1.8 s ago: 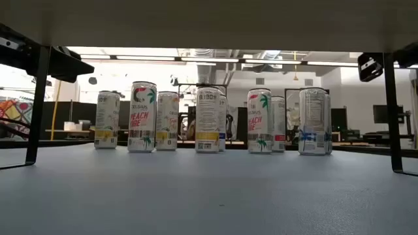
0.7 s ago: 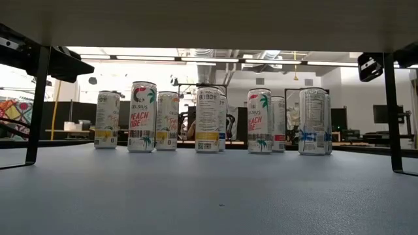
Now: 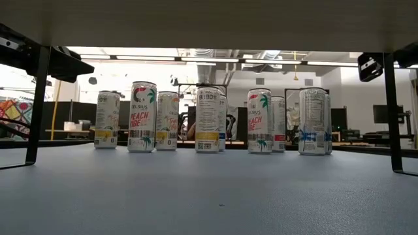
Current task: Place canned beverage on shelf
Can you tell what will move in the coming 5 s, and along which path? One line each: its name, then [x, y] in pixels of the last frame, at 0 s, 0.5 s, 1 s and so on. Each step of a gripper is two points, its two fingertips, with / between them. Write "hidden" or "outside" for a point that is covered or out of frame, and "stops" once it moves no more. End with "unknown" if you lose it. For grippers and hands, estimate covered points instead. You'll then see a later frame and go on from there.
left gripper: [93, 70]/[91, 67] [94, 69]/[92, 67] [95, 65]/[93, 62] [102, 64]/[100, 61] outside outside outside outside outside outside outside
right gripper: outside outside outside outside outside outside outside outside outside [308, 59]/[306, 59] [309, 75]/[307, 75]

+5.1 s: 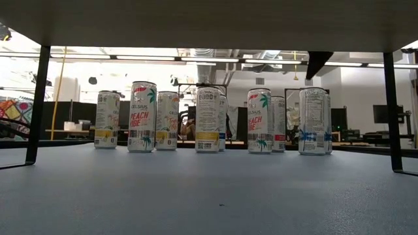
white and blue beverage can: [312, 121] [312, 121] [312, 121] [312, 121] [312, 121] [312, 121] [312, 121] [312, 121] [312, 121] [303, 117] [281, 80]
right gripper: [309, 79]/[307, 79] [306, 72]/[304, 72] [303, 65]/[301, 65] [301, 61]/[299, 61] [304, 71]/[301, 70] [308, 83]/[302, 82] [308, 87]/[303, 90] [313, 98]/[305, 101] [317, 108]/[307, 110] [308, 104]/[299, 105] [288, 65]/[280, 68]

